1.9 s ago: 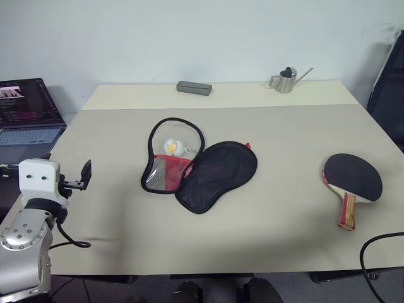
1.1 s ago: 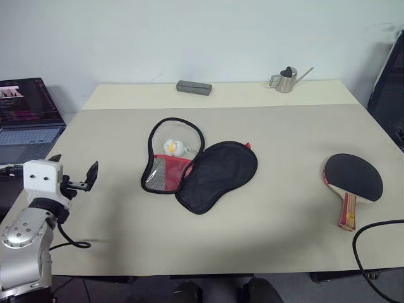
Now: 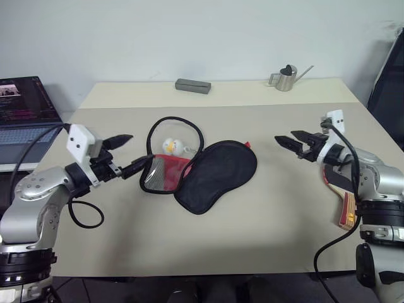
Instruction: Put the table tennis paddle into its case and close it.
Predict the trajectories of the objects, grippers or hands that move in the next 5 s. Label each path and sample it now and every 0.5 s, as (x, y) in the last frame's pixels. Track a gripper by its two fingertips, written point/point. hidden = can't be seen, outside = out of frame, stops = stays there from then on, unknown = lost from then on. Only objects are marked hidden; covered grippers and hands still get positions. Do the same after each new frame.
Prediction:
black and red paddle case: (197, 166) (197, 166) (197, 166) (197, 166) (194, 165) (199, 164) (207, 161) (204, 162) (202, 164) stops
left gripper: (133, 136)/(155, 155) (147, 141)/(164, 162) (150, 142)/(167, 163) (152, 143)/(169, 164) (152, 149)/(168, 170) (155, 162)/(171, 183) (158, 160)/(173, 182) (161, 160)/(176, 182) (164, 160)/(178, 182) (168, 159)/(182, 182) (169, 159)/(182, 181)
right gripper: (275, 137)/(291, 132) (244, 153)/(259, 148) (239, 162)/(255, 156) (234, 170)/(249, 164) (241, 168)/(245, 166) (250, 156)/(253, 155) (254, 144)/(258, 142) (247, 140)/(252, 137) (240, 136)/(245, 133) (243, 125)/(253, 116) (249, 144)/(263, 133)

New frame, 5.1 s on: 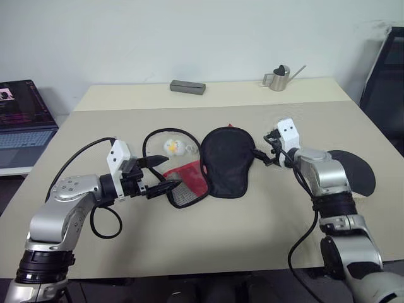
table tennis paddle: (350, 184) (350, 184) (350, 184) (350, 184) (350, 184) (350, 184) (350, 184) (350, 184) (350, 184) (350, 184) (340, 177)
black and red paddle case: (200, 165) (200, 165) (202, 165) (203, 164) (213, 162) stops
left gripper: (169, 158)/(182, 181) (169, 157)/(182, 181) (169, 158)/(182, 181) (169, 159)/(182, 182) (170, 161)/(182, 184) (170, 161)/(182, 184) (175, 161)/(186, 185) (201, 162)/(205, 190) (227, 163)/(225, 194) (230, 163)/(228, 194) (229, 166)/(226, 197)
right gripper: (250, 150)/(264, 139) (238, 167)/(256, 162) (240, 168)/(252, 164) (244, 168)/(248, 167) (259, 163)/(262, 160) (252, 162)/(261, 150) (273, 154)/(288, 143) (298, 175)/(318, 169) (323, 195)/(348, 196) (329, 198)/(348, 199) (332, 198)/(344, 198)

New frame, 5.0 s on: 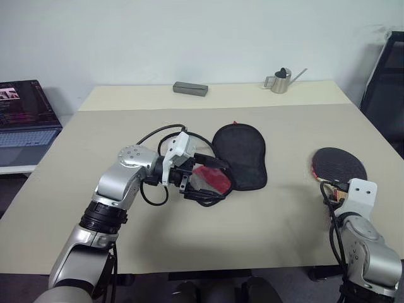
table tennis paddle: (340, 177) (338, 175) (300, 155) (294, 160) (293, 160) (290, 160) (287, 160) (279, 153) (265, 142) (232, 140) (232, 148)
left gripper: (229, 166)/(226, 197) (222, 160)/(220, 191) (196, 149)/(202, 176) (188, 147)/(196, 175) (190, 149)/(197, 177) (192, 149)/(198, 177) (193, 148)/(199, 177) (187, 145)/(193, 173) (175, 141)/(183, 168) (166, 140)/(175, 165) (165, 141)/(176, 167)
right gripper: (332, 198)/(344, 198) (330, 196)/(343, 196) (298, 170)/(311, 168) (287, 172)/(307, 169) (284, 174)/(306, 176) (284, 176)/(301, 176) (283, 177)/(297, 177) (276, 171)/(289, 170) (264, 163)/(276, 162) (235, 159)/(247, 157) (232, 165)/(244, 163)

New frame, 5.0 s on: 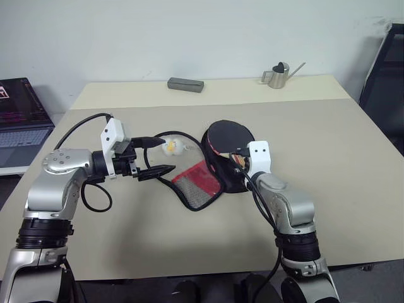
black and red paddle case: (206, 165) (206, 165) (206, 165) (206, 165) (206, 165) (206, 165) (206, 165) (208, 163) (215, 155) (227, 155) (234, 155)
left gripper: (165, 141)/(176, 167) (167, 143)/(177, 169) (164, 145)/(174, 171) (161, 148)/(172, 173) (158, 151)/(169, 176) (148, 159)/(163, 179) (145, 165)/(161, 182) (159, 161)/(174, 177) (187, 150)/(199, 169) (214, 151)/(225, 171) (225, 150)/(234, 171)
right gripper: (232, 165)/(244, 163) (230, 169)/(242, 167) (234, 162)/(249, 158) (238, 155)/(255, 149) (241, 148)/(261, 137) (251, 144)/(268, 126) (259, 141)/(271, 117) (269, 150)/(278, 122) (287, 137)/(295, 108) (286, 143)/(295, 114) (281, 146)/(293, 123)

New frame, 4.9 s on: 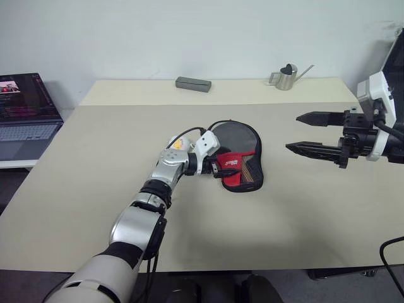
table tennis paddle: (230, 151) (230, 151) (230, 151) (230, 151) (228, 151) (227, 151) (227, 152) (233, 164) (239, 180) (236, 195) (236, 202)
black and red paddle case: (234, 155) (232, 155) (231, 155) (230, 155) (228, 155) (226, 155) (227, 155) (233, 169) (239, 186) (236, 202) (236, 210)
white plush keychain: (180, 145) (177, 145) (176, 145) (176, 146) (173, 146) (171, 146) (171, 146) (178, 146) (187, 146) (191, 154) (193, 158)
left gripper: (230, 151)/(241, 171) (201, 148)/(209, 171) (193, 143)/(203, 165) (192, 139)/(202, 162) (191, 138)/(202, 161) (187, 145)/(197, 169) (181, 158)/(189, 182) (181, 175)/(185, 203) (182, 193)/(182, 225) (188, 202)/(185, 237) (189, 206)/(186, 242)
right gripper: (285, 145)/(295, 119) (264, 148)/(282, 138) (251, 153)/(268, 147) (243, 159)/(260, 153) (239, 160)/(253, 156) (238, 161)/(246, 160) (238, 163)/(244, 163) (244, 178)/(249, 178) (251, 195)/(255, 196) (247, 211)/(252, 213) (248, 218)/(252, 220)

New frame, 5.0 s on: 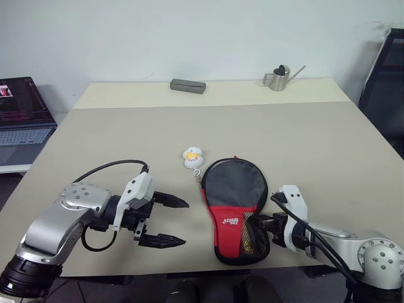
white plush keychain: (193, 158) (194, 158) (196, 158) (197, 158) (198, 158) (198, 158) (198, 158) (198, 158) (200, 156) (204, 149) (199, 143)
left gripper: (189, 206)/(186, 242) (193, 200)/(190, 235) (184, 174)/(189, 203) (168, 156)/(180, 181) (166, 149)/(180, 170) (177, 146)/(190, 161) (187, 154)/(195, 163) (196, 162)/(199, 165) (199, 160)/(202, 162) (203, 152)/(206, 156) (197, 146)/(200, 149)
right gripper: (248, 218)/(252, 220) (253, 202)/(264, 201) (248, 188)/(262, 173) (235, 187)/(244, 160) (225, 196)/(233, 171) (222, 197)/(231, 175) (220, 195)/(231, 174) (218, 193)/(232, 173) (218, 193)/(231, 173) (213, 194)/(226, 174) (207, 198)/(220, 178)

